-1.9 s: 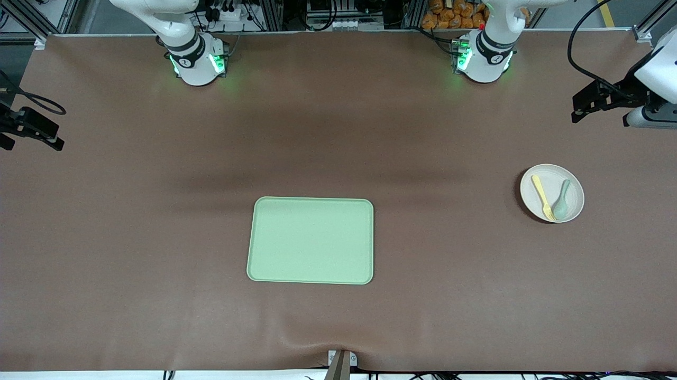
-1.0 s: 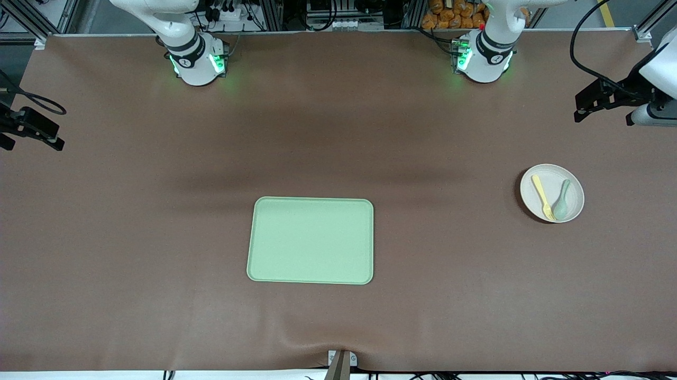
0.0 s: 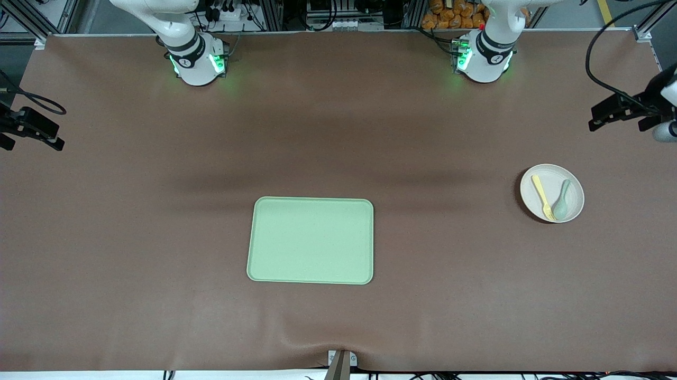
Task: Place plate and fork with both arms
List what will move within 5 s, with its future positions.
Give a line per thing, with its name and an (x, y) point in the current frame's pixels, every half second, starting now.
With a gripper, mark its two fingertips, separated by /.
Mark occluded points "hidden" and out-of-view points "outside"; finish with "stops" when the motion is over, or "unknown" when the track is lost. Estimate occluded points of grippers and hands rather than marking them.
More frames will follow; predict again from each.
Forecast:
round beige plate: (552, 193) (552, 193) (552, 193) (552, 193) (552, 193) (552, 193) (552, 193) (552, 193) (552, 197) (546, 201) (521, 206)
yellow fork: (543, 197) (543, 197) (543, 197) (543, 197) (543, 197) (543, 197) (543, 197) (543, 197) (543, 202) (538, 206) (511, 209)
pale green spoon: (562, 201) (562, 201) (562, 201) (562, 201) (562, 201) (562, 201) (562, 201) (562, 201) (564, 204) (560, 208) (533, 215)
robot's left gripper: (591, 127)/(636, 127) (614, 154)/(654, 151) (624, 173)/(658, 171) (601, 186)/(629, 187) (591, 190)/(616, 195) (571, 195)/(594, 203) (572, 200)/(595, 209) (574, 203)/(584, 207) (580, 205)/(582, 206) (580, 210)/(582, 211) (563, 220)/(565, 221)

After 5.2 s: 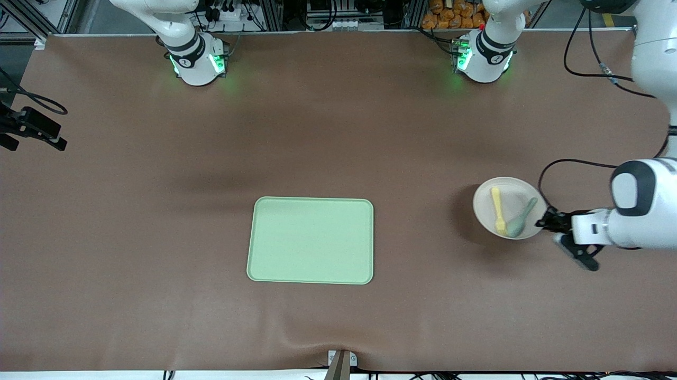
round beige plate: (509, 208) (432, 216) (393, 226) (365, 235) (349, 243) (339, 246) (334, 245) stops
yellow fork: (498, 210) (423, 218) (383, 230) (357, 239) (341, 248) (332, 250) (327, 249) stops
pale green spoon: (520, 218) (444, 227) (405, 235) (379, 242) (365, 247) (355, 248) (349, 246) stops
robot's left gripper: (539, 224)/(540, 225) (462, 231)/(463, 232) (422, 238)/(423, 239) (393, 244)/(394, 244) (378, 248)/(379, 249) (368, 247)/(369, 247) (360, 245)/(362, 245) (357, 246)/(364, 247) (343, 249)/(368, 251) (364, 266)/(392, 268) (428, 284)/(456, 281)
robot's right gripper: (18, 147)/(63, 147) (18, 147)/(63, 147) (17, 147)/(62, 147) (17, 147)/(62, 147) (17, 146)/(62, 147) (16, 146)/(61, 147) (13, 146)/(58, 147) (13, 146)/(58, 147) (17, 148)/(61, 149) (43, 153)/(88, 150) (90, 167)/(132, 157)

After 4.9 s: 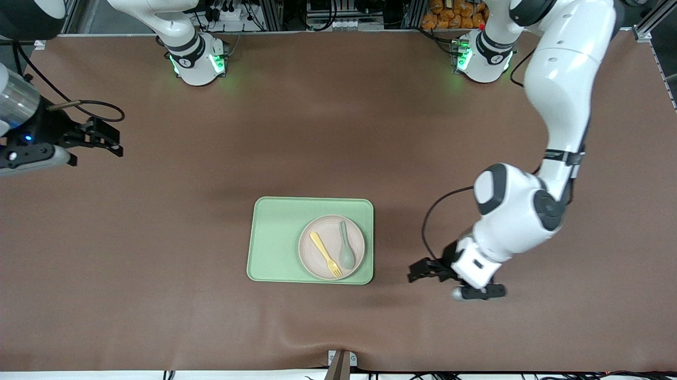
robot's left gripper: (408, 279)/(436, 278) (491, 290)/(519, 284) (529, 267)/(563, 261) (551, 208)/(592, 203) (599, 161)/(645, 156) (602, 122)/(652, 122) (600, 112)/(647, 112) (597, 109)/(644, 110) (597, 112)/(645, 113) (591, 123)/(637, 126) (589, 120)/(636, 123)
robot's right gripper: (76, 161)/(119, 153) (136, 197)/(176, 184) (212, 236)/(247, 218) (263, 261)/(294, 243) (294, 271)/(318, 255) (303, 266)/(325, 252) (307, 263)/(326, 249) (307, 261)/(325, 249) (310, 260)/(328, 248) (315, 258)/(329, 248) (321, 256)/(327, 251)

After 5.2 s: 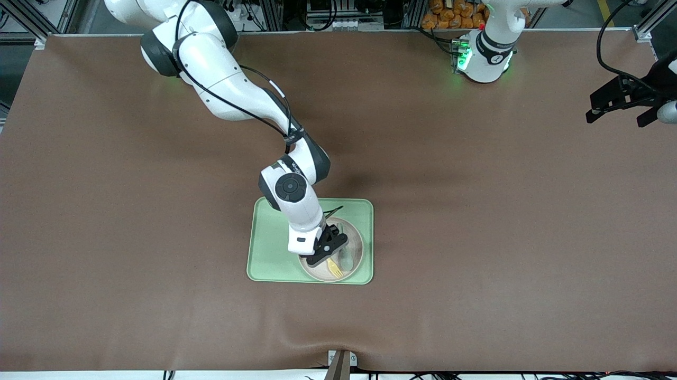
yellow fork: (326, 254) (325, 255) (324, 253) (310, 259) (293, 258) (279, 252) stops
robot's left gripper: (589, 120)/(636, 123) (585, 120)/(631, 123) (585, 120)/(631, 123) (585, 120)/(631, 123) (584, 120)/(631, 123) (584, 120)/(631, 124) (584, 120)/(631, 124) (584, 120)/(631, 124) (584, 120)/(631, 124) (572, 117)/(619, 123) (579, 114)/(627, 118)
robot's right gripper: (322, 256)/(326, 253) (321, 255)/(325, 253) (320, 253)/(324, 250) (311, 255)/(316, 252) (277, 258)/(282, 256) (272, 246)/(277, 246) (272, 244)/(283, 243) (263, 245)/(290, 243) (225, 245)/(257, 245) (156, 224)/(192, 223) (83, 196)/(123, 195)

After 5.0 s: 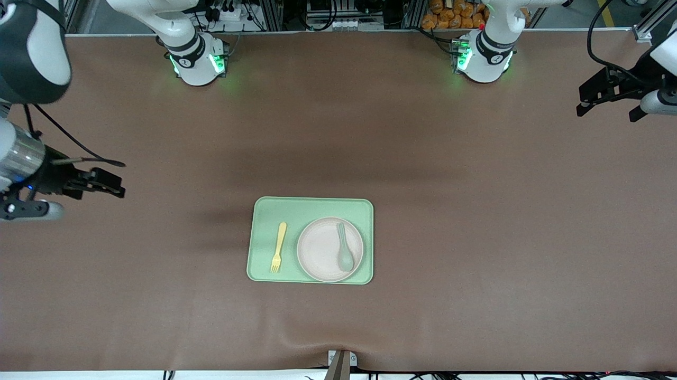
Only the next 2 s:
robot's left gripper: (579, 113)/(627, 118) (565, 109)/(613, 114) (575, 111)/(623, 114) stops
robot's right gripper: (82, 195)/(121, 193) (60, 161)/(100, 160) (58, 156)/(98, 155) (41, 153)/(84, 149) (38, 154)/(82, 150)

